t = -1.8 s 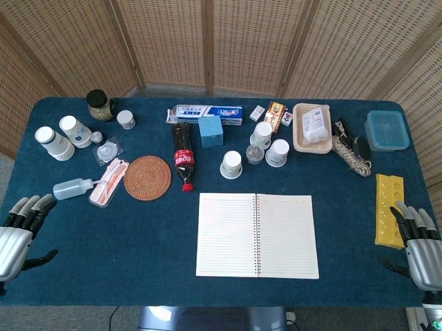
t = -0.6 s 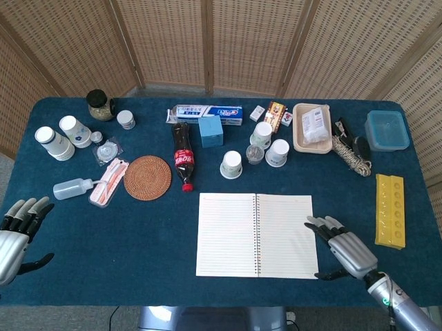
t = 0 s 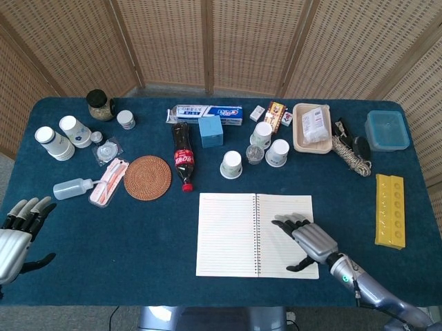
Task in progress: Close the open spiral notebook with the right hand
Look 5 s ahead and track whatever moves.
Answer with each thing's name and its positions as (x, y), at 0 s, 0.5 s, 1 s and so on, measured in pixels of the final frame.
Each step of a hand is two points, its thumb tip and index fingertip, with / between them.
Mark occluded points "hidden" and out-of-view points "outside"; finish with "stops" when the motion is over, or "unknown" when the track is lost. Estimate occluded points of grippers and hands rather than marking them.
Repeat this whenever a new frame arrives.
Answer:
white spiral notebook: (257, 236) (258, 237) (268, 246) (281, 253) (283, 254) (283, 254) (283, 254) (283, 254) (283, 252) (279, 246) (273, 239)
left robot hand: (55, 254)/(56, 203) (57, 254)/(58, 204) (61, 254)/(62, 205) (64, 254)/(66, 205) (64, 253)/(66, 204) (64, 252)/(67, 202) (67, 251)/(69, 202) (66, 250)/(68, 201) (64, 249)/(64, 200) (62, 249)/(62, 200) (60, 249)/(59, 200)
right robot hand: (287, 268)/(271, 221) (285, 271)/(269, 226) (298, 286)/(282, 239) (310, 297)/(296, 249) (317, 296)/(305, 247) (326, 301)/(314, 252) (334, 316)/(322, 267) (330, 320)/(317, 272) (327, 310)/(313, 275) (324, 297)/(313, 274) (318, 284)/(305, 261)

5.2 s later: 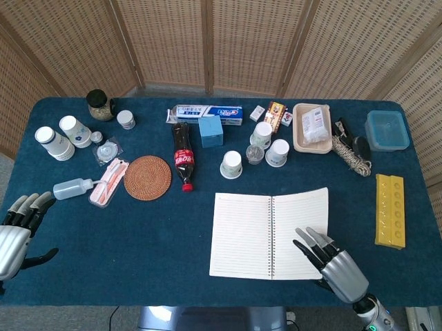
white spiral notebook: (269, 236) (257, 233) (247, 233) (243, 233) (242, 232) (242, 232) (242, 233) (242, 235) stops
left robot hand: (58, 249)/(56, 199) (54, 249)/(50, 199) (52, 249)/(47, 199) (51, 249)/(46, 199) (52, 250)/(48, 199) (52, 250)/(48, 199) (54, 249)/(51, 199) (56, 249)/(54, 199) stops
right robot hand: (312, 280)/(293, 241) (293, 269)/(277, 231) (271, 262)/(261, 228) (247, 263)/(232, 231) (238, 261)/(218, 227) (244, 248)/(225, 209) (239, 242)/(230, 198) (225, 244)/(221, 200) (218, 243)/(214, 199) (243, 237)/(239, 188) (293, 232)/(295, 179)

